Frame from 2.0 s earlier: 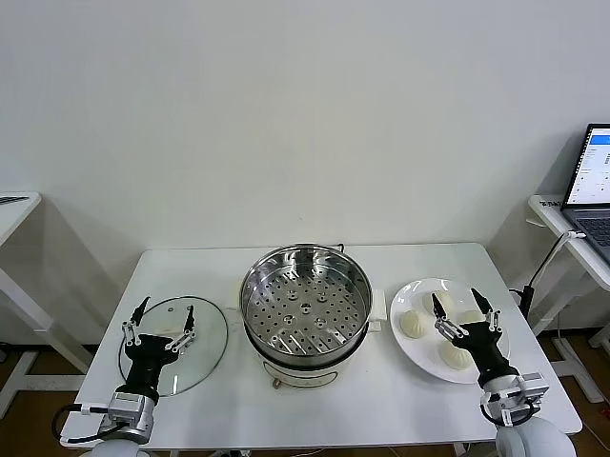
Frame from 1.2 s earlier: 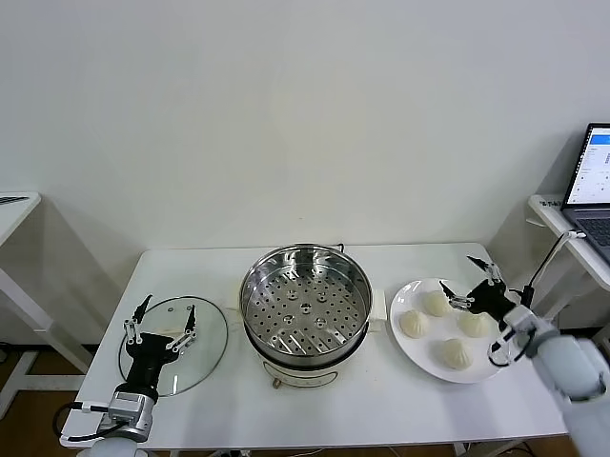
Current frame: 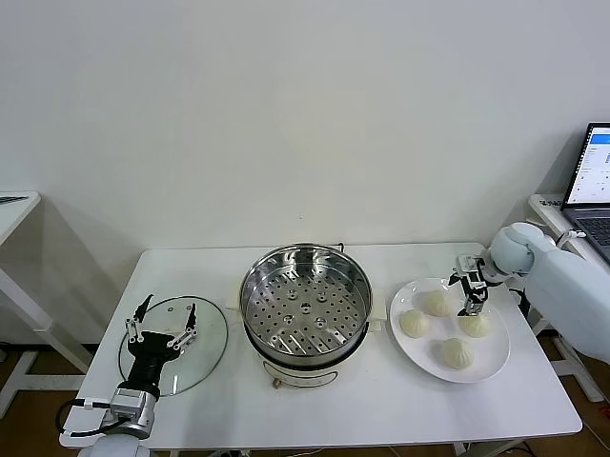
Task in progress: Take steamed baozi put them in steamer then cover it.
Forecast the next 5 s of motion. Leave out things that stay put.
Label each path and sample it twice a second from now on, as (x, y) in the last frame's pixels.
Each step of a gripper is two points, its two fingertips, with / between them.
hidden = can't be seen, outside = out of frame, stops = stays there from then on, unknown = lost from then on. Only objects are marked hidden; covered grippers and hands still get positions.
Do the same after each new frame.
white baozi: (438, 303) (438, 303) (438, 303) (432, 282) (411, 245) (355, 244) (319, 261) (311, 273) (306, 280) stops
robot's left gripper: (149, 296)/(193, 305) (148, 298)/(192, 307) (146, 299)/(190, 307) (146, 298)/(191, 306) (141, 296)/(186, 305) (129, 296)/(175, 305) (119, 298)/(166, 306) (117, 297)/(163, 305) (116, 298)/(163, 306) (122, 297)/(170, 305) (129, 297)/(177, 305)
robot's right gripper: (452, 286)/(460, 317) (441, 287)/(449, 317) (439, 292)/(446, 314) (440, 268)/(450, 291) (392, 228)/(416, 247) (334, 243)/(364, 249) (304, 266)/(332, 267) (301, 276)/(328, 277) (299, 270)/(335, 274) (374, 246)/(407, 269) (432, 287)/(451, 320)

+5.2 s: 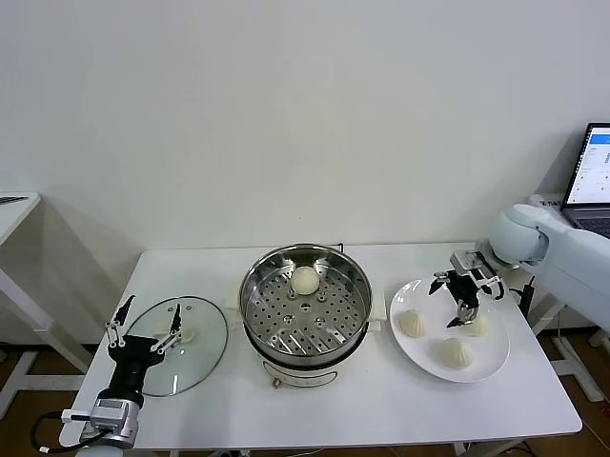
white baozi: (414, 323) (414, 323) (414, 323) (413, 323) (414, 321) (424, 300) (388, 284) (340, 277) (292, 298) (281, 302) (272, 306)
robot's left gripper: (131, 297)/(178, 306) (133, 298)/(180, 307) (133, 298)/(179, 307) (133, 299)/(179, 307) (134, 298)/(180, 307) (135, 297)/(181, 306) (132, 293)/(180, 302) (123, 291)/(171, 299) (109, 291)/(158, 298) stops
robot's right gripper: (438, 299)/(453, 332) (431, 304)/(440, 336) (418, 307)/(426, 338) (416, 309)/(423, 337) (419, 310)/(425, 335) (430, 285)/(437, 312) (397, 261)/(406, 291) (334, 269)/(345, 300) (293, 286)/(302, 313) (279, 290)/(285, 317) (288, 278)/(296, 310)

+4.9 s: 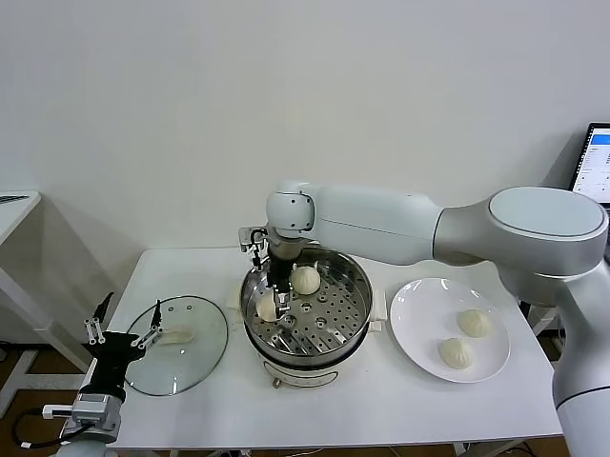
white baozi: (457, 353) (457, 353) (457, 353) (457, 353) (457, 353) (457, 353) (456, 351) (453, 334) (425, 277) (375, 249) (332, 269)
robot's left gripper: (110, 294)/(158, 301) (116, 294)/(165, 302) (123, 295)/(171, 304) (126, 297)/(173, 306) (127, 298)/(173, 307) (126, 298)/(172, 307) (124, 297)/(171, 306) (125, 296)/(172, 305) (122, 293)/(170, 302) (119, 292)/(168, 301) (117, 292)/(165, 300)
robot's right gripper: (281, 283)/(289, 315) (357, 262)/(368, 296) (446, 302)/(458, 337) (472, 326)/(486, 361) (461, 331)/(473, 365) (456, 337)/(468, 371) (456, 342)/(465, 369) (456, 320)/(465, 347) (424, 250)/(438, 278) (358, 236)/(384, 257) (316, 267)/(349, 278)

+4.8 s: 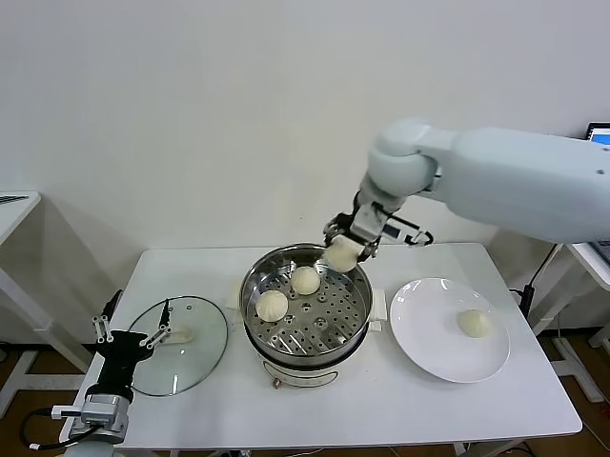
white baozi: (342, 254) (317, 291) (306, 316) (301, 328) (298, 333) stops
robot's right gripper: (328, 251)/(360, 266) (305, 291)/(339, 298) (293, 316)/(328, 319) (286, 330)/(321, 330) (284, 334)/(319, 333) (287, 319)/(327, 321) (370, 267)/(404, 292) (456, 272)/(475, 304) (480, 294)/(494, 325) (478, 305)/(491, 336) (476, 311)/(488, 341)

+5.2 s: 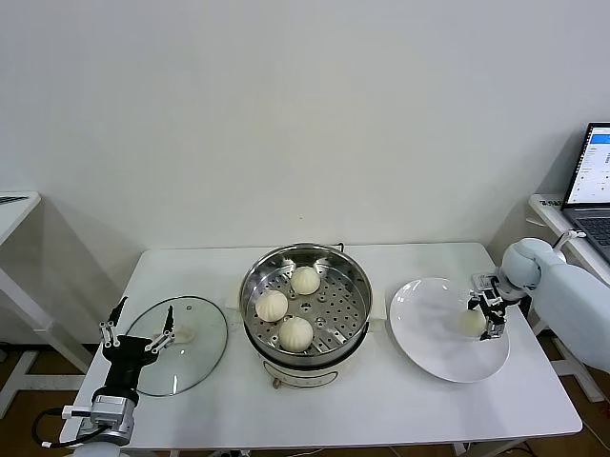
white baozi: (473, 323) (474, 321) (478, 299) (425, 274) (376, 284) (336, 294) (332, 304) stops
robot's left gripper: (124, 298)/(170, 307) (124, 298)/(170, 307) (127, 294)/(174, 303) (125, 288)/(173, 297) (119, 285)/(166, 293) (110, 286)/(158, 294) (108, 287)/(156, 294) (110, 288)/(158, 295) (113, 289)/(161, 297) (112, 285)/(161, 293) (120, 280)/(168, 289)
robot's right gripper: (475, 312)/(486, 341) (477, 312)/(485, 336) (476, 287)/(485, 312) (424, 265)/(434, 293) (372, 273)/(383, 302) (338, 284)/(348, 311) (337, 292)/(347, 318) (334, 293)/(345, 324) (343, 273)/(354, 307) (365, 231)/(365, 268) (404, 175)/(377, 203)

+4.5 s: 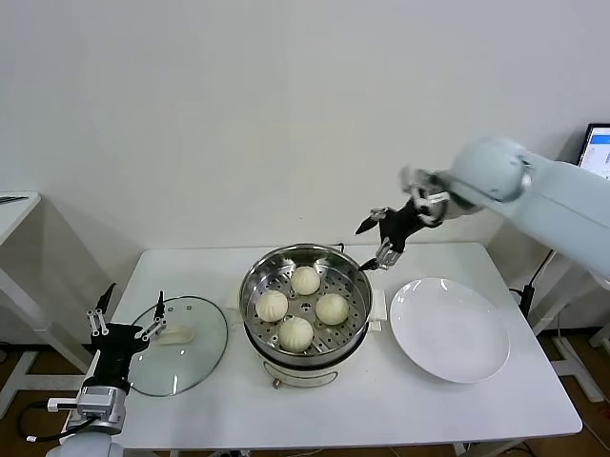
round glass lid: (173, 346) (173, 346) (173, 346) (173, 346) (173, 346) (173, 346) (173, 346) (174, 345) (169, 338) (145, 322) (133, 304)
robot's left gripper: (112, 285)/(161, 293) (120, 280)/(168, 289) (123, 289)/(170, 298) (131, 306)/(169, 322) (155, 330)/(173, 349) (162, 331)/(174, 350) (165, 318)/(174, 336) (167, 305)/(177, 324) (173, 310)/(177, 318) (161, 305)/(162, 308) (124, 269)/(126, 272)
robot's right gripper: (365, 231)/(365, 268) (404, 175)/(377, 203) (449, 236)/(411, 244) (471, 282)/(431, 279) (474, 296)/(435, 291) (472, 301)/(433, 296) (472, 304)/(432, 299) (471, 306)/(431, 302) (468, 306)/(429, 302) (469, 305)/(429, 300) (470, 299)/(430, 295)

